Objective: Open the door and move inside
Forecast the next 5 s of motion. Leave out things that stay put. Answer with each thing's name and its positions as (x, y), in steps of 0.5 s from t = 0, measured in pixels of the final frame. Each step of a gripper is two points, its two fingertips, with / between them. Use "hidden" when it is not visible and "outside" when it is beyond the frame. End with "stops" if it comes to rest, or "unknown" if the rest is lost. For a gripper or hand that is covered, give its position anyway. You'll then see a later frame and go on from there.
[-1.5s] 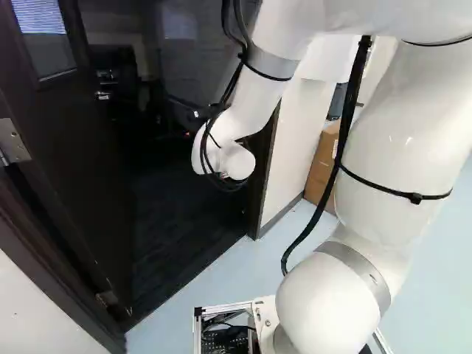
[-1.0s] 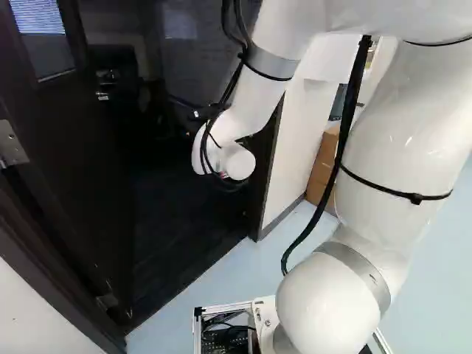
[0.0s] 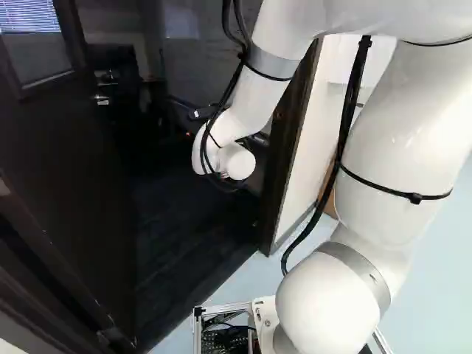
dark brown door with window: (68, 146) (87, 141) (107, 136) (107, 136) (107, 136) (107, 136) (107, 136) (107, 136) (107, 136) (107, 136) (102, 136)
robot's right gripper: (188, 133)/(218, 127) (188, 133)/(218, 127) (188, 133)/(218, 127) (188, 133)/(218, 127) (186, 133)/(217, 127) (182, 132)/(213, 128) (176, 132)/(207, 128) (168, 132)/(200, 129) (160, 133)/(192, 129) (148, 133)/(181, 129) (136, 134)/(170, 130)

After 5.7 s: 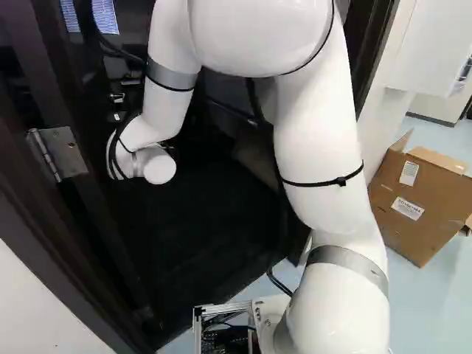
dark brown door with window: (87, 139) (78, 141) (74, 142) (71, 143) (66, 144) stops
robot's right gripper: (118, 136)/(154, 131) (111, 138)/(147, 130) (104, 138)/(141, 129) (97, 139)/(134, 128) (89, 140)/(126, 126) (86, 140)/(124, 125) (105, 136)/(142, 124) (129, 131)/(163, 123) (148, 128)/(181, 123) (161, 127)/(192, 122) (170, 127)/(201, 121)

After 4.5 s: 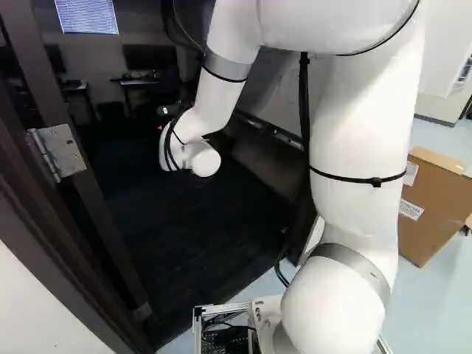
dark brown door with window: (66, 143) (66, 143) (66, 143) (66, 143) (66, 143) (66, 143) (66, 143) (66, 143) (73, 141) (90, 137) (102, 134)
robot's right gripper: (161, 127)/(192, 122) (170, 127)/(201, 121) (177, 127)/(207, 121) (184, 128)/(214, 120) (192, 129)/(221, 120) (201, 130)/(230, 121) (213, 130)/(242, 122) (224, 131)/(254, 123) stops

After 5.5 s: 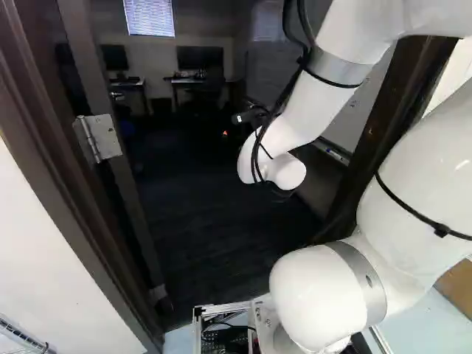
dark brown door with window: (107, 133) (103, 137) (99, 140) (86, 148) (89, 154) (88, 160) (77, 169) (71, 176) (63, 183) (52, 193) (38, 212)

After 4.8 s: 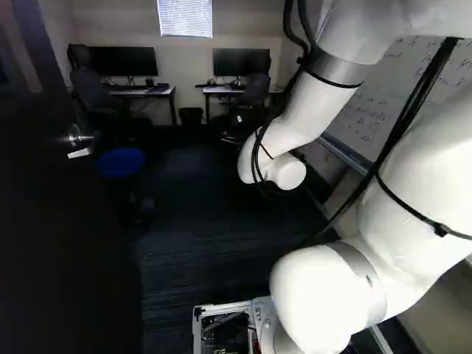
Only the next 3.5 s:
dark brown door with window: (43, 201) (30, 227) (18, 252) (15, 256) stops
robot's right gripper: (225, 131)/(255, 123) (225, 131)/(255, 123) (225, 131)/(255, 123) (225, 131)/(255, 123) (225, 131)/(255, 123) (226, 132)/(256, 125) (232, 142)/(263, 136) (241, 155)/(273, 153)

